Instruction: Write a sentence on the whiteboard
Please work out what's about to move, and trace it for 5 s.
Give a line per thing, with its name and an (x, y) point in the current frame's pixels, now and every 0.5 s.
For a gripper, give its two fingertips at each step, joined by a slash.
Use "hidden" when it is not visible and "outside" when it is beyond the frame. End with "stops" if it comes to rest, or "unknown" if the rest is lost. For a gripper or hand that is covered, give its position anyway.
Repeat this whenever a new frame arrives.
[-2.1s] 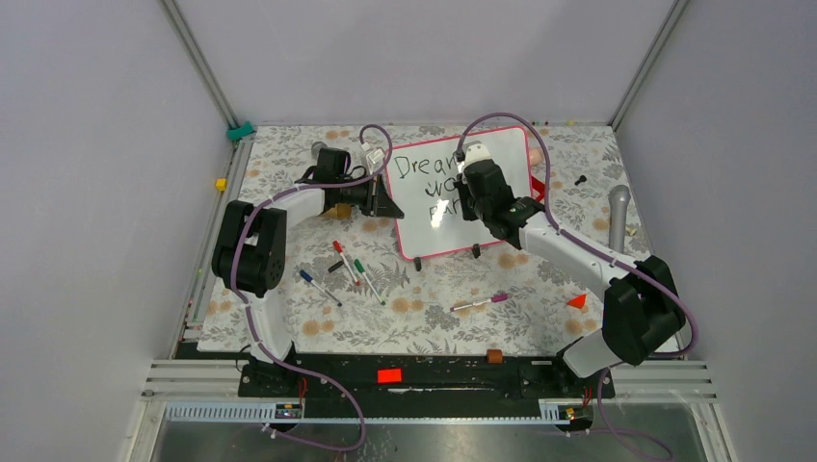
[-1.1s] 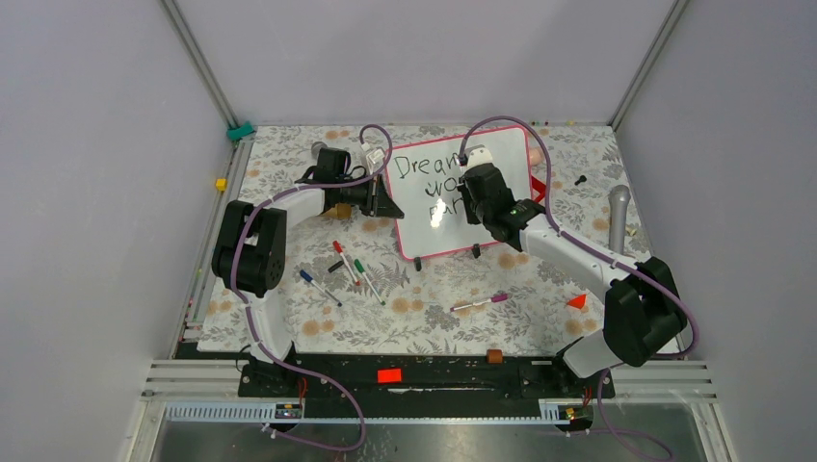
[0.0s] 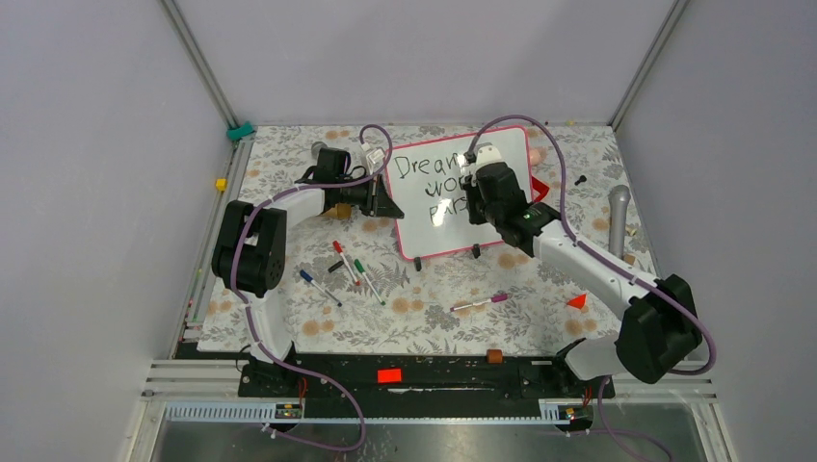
black whiteboard marker: (471, 189) (476, 185) (474, 184) (476, 189) (477, 188) (477, 184) (478, 182) (483, 188) (486, 183) (487, 176) (490, 176)
robot's right gripper: (470, 204)/(472, 204) (478, 202)/(480, 202) (476, 201)/(478, 200) (478, 207)/(480, 206) (482, 210)/(484, 210) (483, 200)/(485, 200) (484, 202)/(486, 201) (487, 208)/(489, 207) (490, 199)/(492, 199) (490, 191)/(492, 191) (493, 191)/(495, 191)

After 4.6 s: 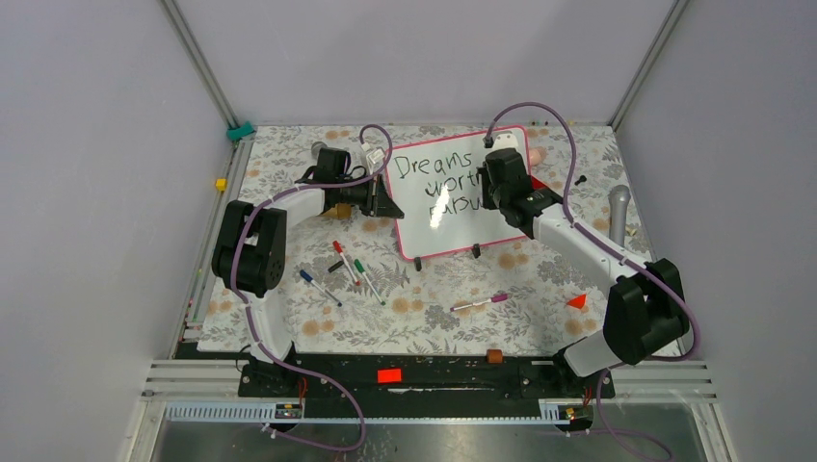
robot's right gripper: (490, 191)/(492, 191) (494, 192)/(496, 192) (492, 197)/(494, 196) (491, 199)/(493, 199) (490, 208)/(492, 208) (496, 200)/(498, 200) (497, 200)/(499, 200) (498, 209)/(500, 209) (497, 203)/(499, 203) stops

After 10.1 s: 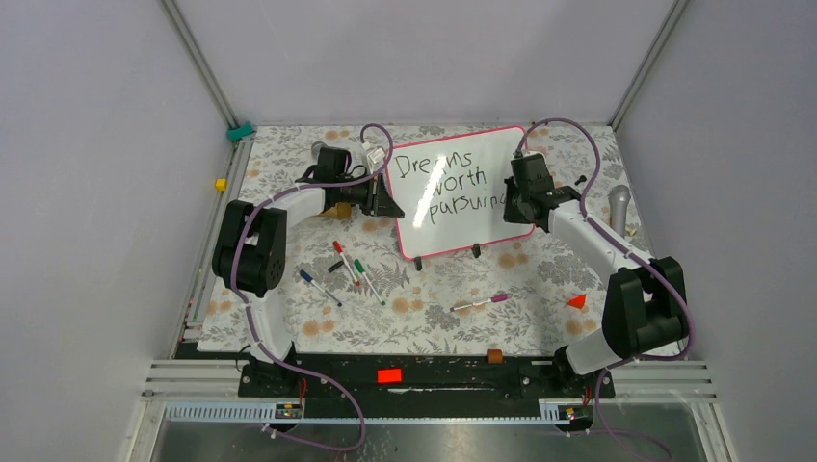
black marker cap: (334, 267) (334, 267) (334, 267) (334, 267) (334, 267) (334, 267) (335, 267) (338, 266) (358, 250) (364, 243) (359, 230)
robot's left gripper: (403, 216)/(404, 216) (403, 215)/(404, 216) (388, 235)/(403, 236) (365, 231)/(384, 234) (303, 233)/(336, 224) (306, 252)/(331, 249) (325, 265)/(342, 266) (340, 266)/(342, 266) (359, 242)/(359, 240) (362, 241)/(362, 239) (357, 227)/(356, 226)
robot's right gripper: (508, 215)/(510, 215) (502, 201)/(504, 202) (505, 203)/(507, 203) (501, 200)/(503, 200) (504, 198)/(506, 198) (484, 193)/(486, 193) (479, 194)/(481, 193) (478, 198)/(481, 198) (415, 209)/(417, 208) (386, 230)/(387, 229) (380, 240)/(382, 238)

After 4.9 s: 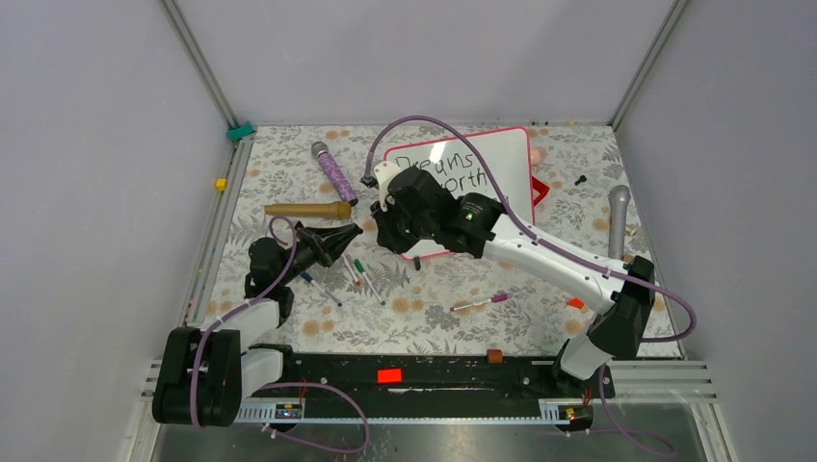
black whiteboard marker: hidden hidden hidden hidden hidden hidden hidden (412, 225) (441, 271) (444, 291) (444, 292)
black marker cap: (359, 230) (359, 232) (360, 234) (360, 235) (358, 229) hidden hidden (389, 216) (418, 268) (423, 289) (423, 291)
robot's left gripper: (357, 227)/(356, 226) (357, 230)/(356, 228) (358, 231)/(357, 229) (361, 233)/(360, 231) (358, 228)/(357, 227) (352, 206)/(352, 204) (348, 202)/(347, 201) (376, 237)/(365, 217) (380, 236)/(377, 206) (365, 264)/(380, 240) (339, 256)/(365, 243)
robot's right gripper: (380, 240)/(382, 239) (380, 240)/(381, 239) (374, 235)/(376, 233) (373, 233)/(375, 232) (371, 228)/(373, 226) (357, 212)/(359, 211) (351, 207)/(353, 206) (381, 218)/(383, 217) (436, 268)/(437, 268) (424, 282)/(451, 284) (484, 258)/(514, 255)

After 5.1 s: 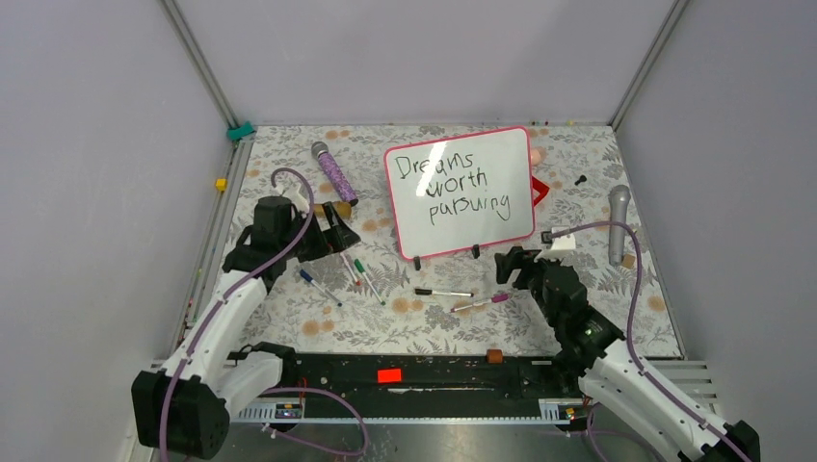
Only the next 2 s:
robot's left gripper: (329, 246)/(358, 237) (301, 234)/(334, 229) (285, 228)/(317, 225) (284, 217)/(319, 216) (280, 217)/(315, 213)
robot's right gripper: (496, 254)/(525, 253) (528, 232)/(561, 234) (537, 231)/(568, 235) (536, 220)/(570, 225) (536, 220)/(570, 226)

